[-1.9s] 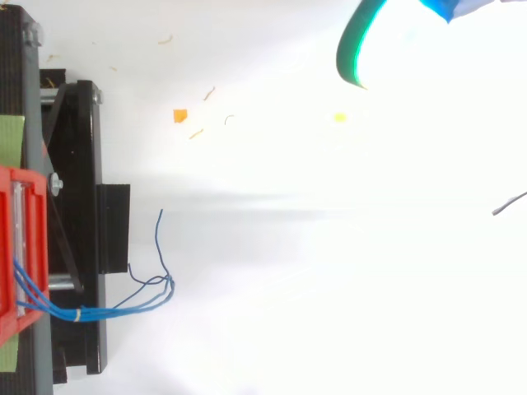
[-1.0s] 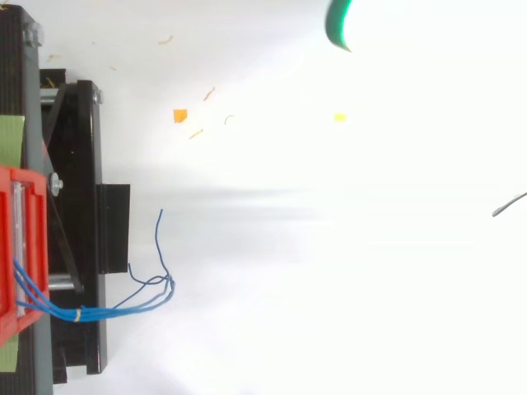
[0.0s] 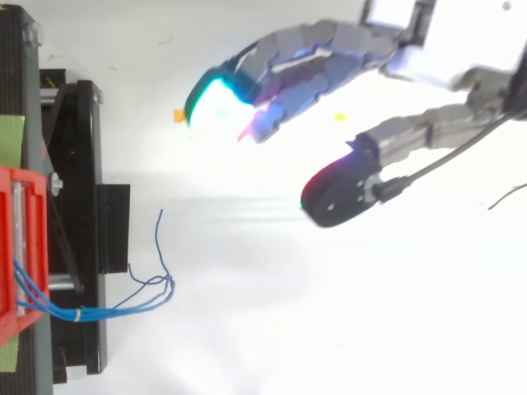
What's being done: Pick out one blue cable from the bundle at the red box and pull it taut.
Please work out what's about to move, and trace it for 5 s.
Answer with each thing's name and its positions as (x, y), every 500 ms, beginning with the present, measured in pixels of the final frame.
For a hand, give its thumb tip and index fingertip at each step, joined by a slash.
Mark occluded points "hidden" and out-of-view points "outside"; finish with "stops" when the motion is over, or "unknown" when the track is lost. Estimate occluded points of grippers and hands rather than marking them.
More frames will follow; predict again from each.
blue cable: (124, 308) (124, 308) (124, 308) (124, 308) (124, 308) (125, 309) (128, 311) (134, 310) (140, 304) (143, 287) (143, 273)
blue cable: (120, 303) (120, 303) (120, 303) (120, 303) (120, 303) (123, 305) (127, 309) (133, 309) (138, 304) (141, 286) (142, 272)
blue cable: (109, 313) (109, 313) (109, 313) (109, 313) (109, 313) (111, 314) (115, 316) (121, 316) (126, 311) (129, 292) (130, 278)
robot hand: (295, 210)/(206, 137) (257, 265)/(165, 206) (203, 325)/(112, 251) (173, 361)/(87, 292) (160, 385)/(83, 325) (153, 392)/(84, 340) (148, 393)/(85, 351) (136, 393)/(94, 360) (127, 377)/(103, 360) (122, 351)/(110, 342) (117, 317)/(111, 326)

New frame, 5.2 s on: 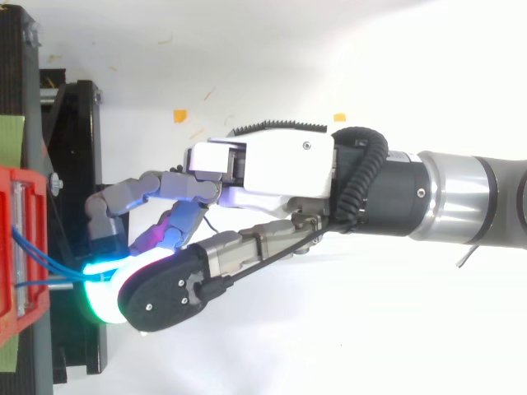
blue cable: (143, 268) (143, 259) (142, 257) (142, 261) (143, 263) (142, 249) (142, 237) (142, 237) (142, 238) (142, 236) (142, 233)
blue cable: (142, 268) (141, 259) (140, 257) (140, 261) (142, 264) (146, 250) (150, 239) stops
blue cable: (130, 275) (130, 265) (128, 264) (129, 269) (132, 271) (138, 256) (143, 243) (143, 242) (143, 242) (142, 250) (141, 263)
robot hand: (115, 301)/(111, 321) (113, 295)/(106, 307) (109, 285)/(102, 303) (110, 288)/(103, 305) (121, 288)/(113, 309) (140, 270)/(131, 290) (156, 256)/(146, 274) (161, 262)/(145, 276) (165, 268)/(143, 279) (165, 268)/(147, 278) (170, 271)/(151, 276)

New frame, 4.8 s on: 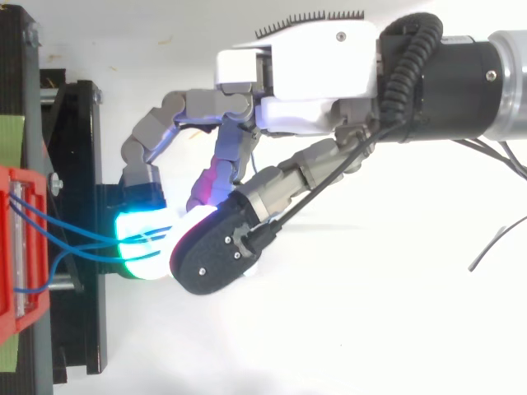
blue cable: (142, 235) (143, 231) (143, 229) (142, 228) (143, 228) (144, 230) (143, 229) (143, 229) (143, 230) (143, 230) (157, 237)
blue cable: (150, 239) (151, 239) (152, 242) (150, 247) (151, 270) (149, 275) (147, 275) (147, 274) (148, 272) (148, 270) (169, 277)
blue cable: (142, 256) (140, 274) (140, 279) (139, 276) (140, 285) (139, 283) (137, 281) (137, 280) (138, 278) (138, 277) (159, 285)
robot hand: (165, 267)/(150, 277) (178, 278)/(153, 274) (182, 279)/(151, 273) (167, 260)/(146, 273) (179, 276)/(145, 275) (197, 297)/(148, 277) (165, 256)/(142, 275) (153, 240)/(139, 273) (148, 234)/(139, 271) (150, 240)/(139, 270) (208, 253)/(195, 275)

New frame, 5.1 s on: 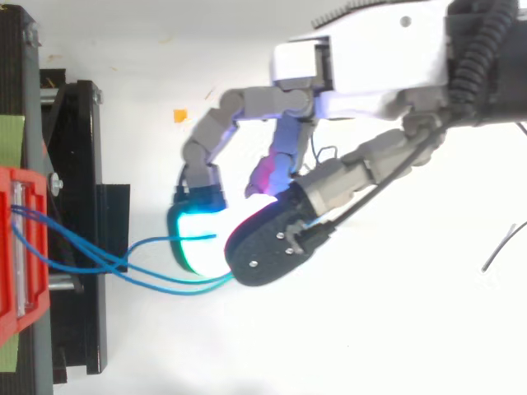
blue cable: (161, 239) (152, 244) (144, 244) stops
blue cable: (175, 278) (159, 284) (152, 293) stops
blue cable: (165, 287) (146, 290) (139, 291) stops
robot hand: (222, 256)/(209, 276) (222, 227)/(209, 247) (216, 217)/(198, 240) (219, 220)/(196, 242) (219, 220)/(196, 241) (220, 220)/(196, 241) stops

